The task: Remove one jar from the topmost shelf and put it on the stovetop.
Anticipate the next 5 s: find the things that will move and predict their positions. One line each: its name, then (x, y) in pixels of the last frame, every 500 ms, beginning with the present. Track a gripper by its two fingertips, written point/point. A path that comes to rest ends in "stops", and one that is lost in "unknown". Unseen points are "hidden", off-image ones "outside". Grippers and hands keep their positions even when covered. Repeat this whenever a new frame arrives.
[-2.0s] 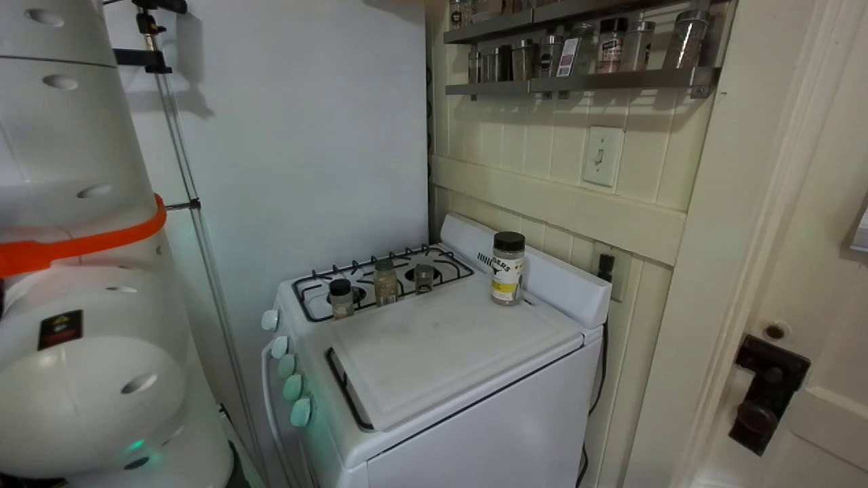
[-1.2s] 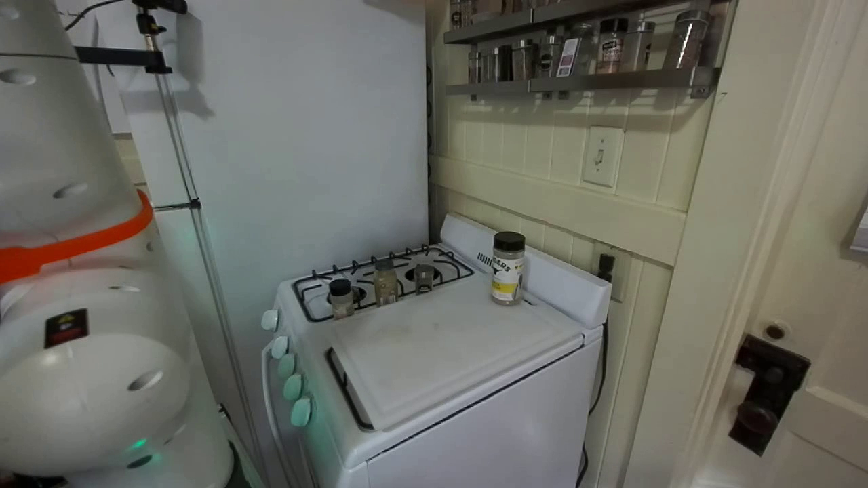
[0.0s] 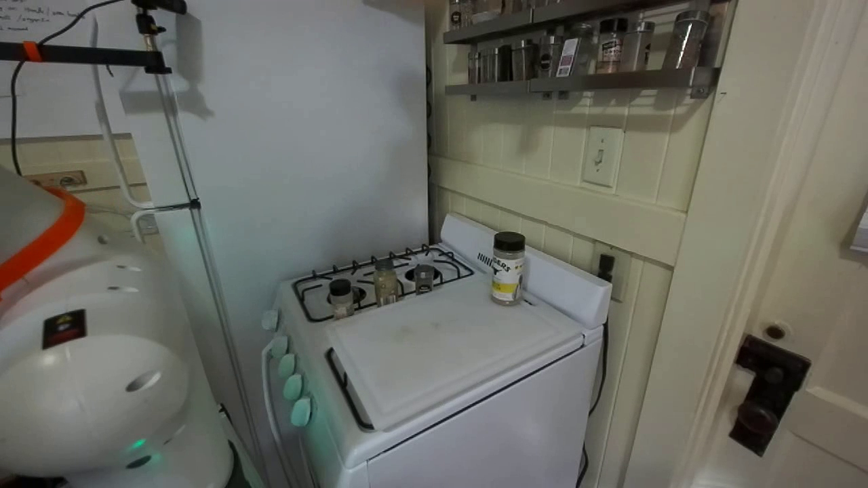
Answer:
dark red spice jar with black lid: hidden (509, 20) (491, 61) (471, 104) (454, 144) (441, 174) (429, 205) (433, 240) (438, 256) (457, 268) (466, 275)
gripper: outside outside outside (480, 68)/(469, 68) (463, 123)/(452, 122) (460, 131)/(450, 130) (435, 180)/(427, 178) (438, 221)/(432, 216) (443, 230)/(437, 224) (460, 249)/(453, 242) (468, 263)/(461, 254)

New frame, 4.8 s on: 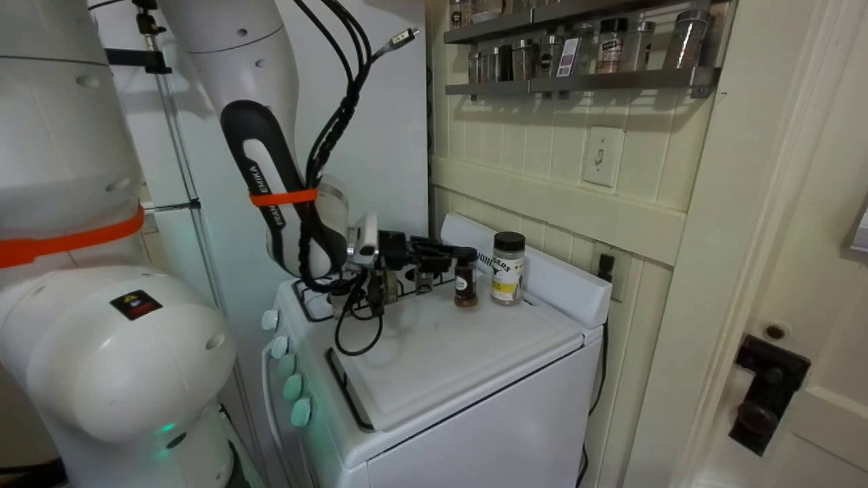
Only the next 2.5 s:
gripper: (466, 260)/(459, 251) (469, 256)/(461, 247) (467, 255)/(455, 240) (452, 259)/(443, 241) (438, 227)/(428, 209) unknown

